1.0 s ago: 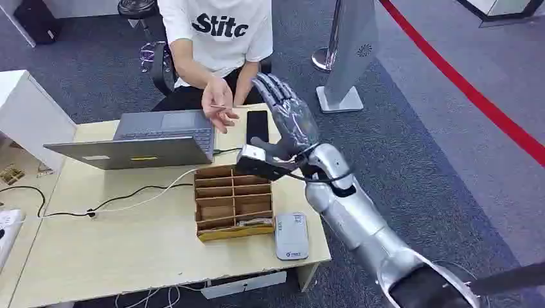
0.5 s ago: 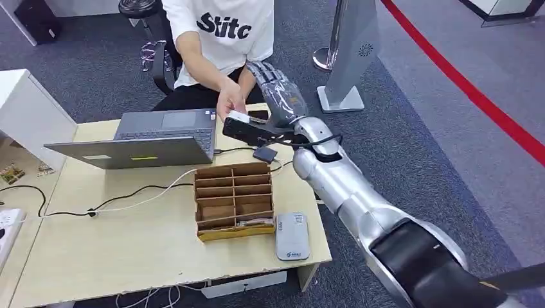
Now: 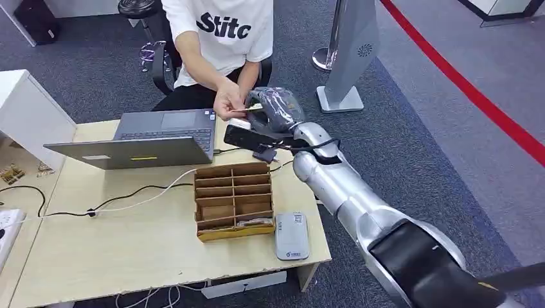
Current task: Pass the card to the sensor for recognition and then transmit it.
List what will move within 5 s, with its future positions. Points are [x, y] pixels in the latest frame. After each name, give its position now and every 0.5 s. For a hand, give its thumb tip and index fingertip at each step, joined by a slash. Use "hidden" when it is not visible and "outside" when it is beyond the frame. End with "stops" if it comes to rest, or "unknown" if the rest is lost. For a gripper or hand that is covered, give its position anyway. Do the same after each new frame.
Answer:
gold card: [248, 109] [244, 116] [255, 163] [324, 212] [324, 221] [313, 224] [301, 215] [266, 190] hidden hidden hidden
grey robot hand: [250, 115]/[250, 101] [244, 123]/[244, 105] [256, 168]/[255, 153] [325, 217]/[321, 203] [324, 226]/[320, 211] [315, 228]/[311, 214] [310, 220]/[307, 208] [270, 195]/[269, 180] [239, 187]/[227, 156] [209, 179]/[185, 131] [212, 212]/[190, 156]
human hand on the left: [233, 111]/[244, 114] [256, 70]/[267, 76] [227, 100]/[220, 108] [227, 103]/[218, 109] [227, 102]/[217, 109] [227, 102]/[216, 109] [230, 96]/[219, 108] [221, 85]/[221, 105] [246, 122]/[251, 138] [271, 160]/[280, 170] [307, 172]/[316, 182]
human hand on the right: outside [232, 109]/[236, 116] [230, 101]/[229, 107] [231, 103]/[230, 109] [229, 103]/[229, 109] [228, 103]/[228, 109] [232, 103]/[232, 110] [234, 105]/[236, 111] outside outside outside

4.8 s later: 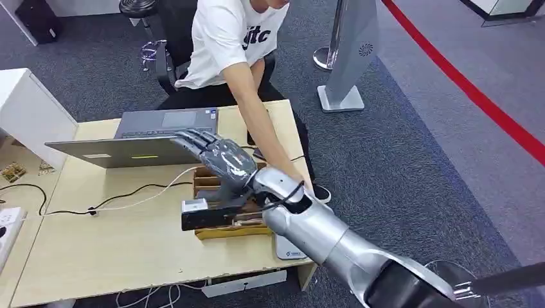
gold card: hidden [322, 137] [236, 95] hidden hidden hidden hidden hidden hidden hidden hidden
gold card: [255, 221] [255, 221] [255, 221] [255, 221] [255, 221] [255, 221] [254, 221] [249, 217] [244, 214] [235, 197] [212, 124]
white card reader: [292, 236] [302, 230] stops
grey robot hand: [198, 195]/[171, 140] [233, 237]/[218, 180] [272, 226]/[257, 177] [267, 232]/[245, 186] [261, 237]/[233, 195] [258, 239]/[230, 199] [257, 238]/[232, 201] [251, 231]/[234, 203] [246, 223]/[236, 205] [236, 204]/[233, 192] [213, 132]/[208, 117]
human hand on the left: [298, 194]/[310, 200] [319, 139]/[324, 155] [232, 93]/[232, 98] [227, 97]/[225, 103] [223, 100]/[219, 107] [223, 101]/[218, 108] [223, 103]/[218, 110] [220, 109]/[216, 121] [217, 114]/[214, 131] [213, 116]/[211, 137] [202, 107]/[208, 123]
human hand on the right: outside [248, 104]/[250, 111] [240, 102]/[240, 109] [232, 101]/[232, 107] [225, 100]/[225, 107] [226, 101]/[226, 108] [228, 102]/[229, 108] [231, 103]/[232, 109] [234, 104]/[235, 111] [236, 105]/[238, 111] outside

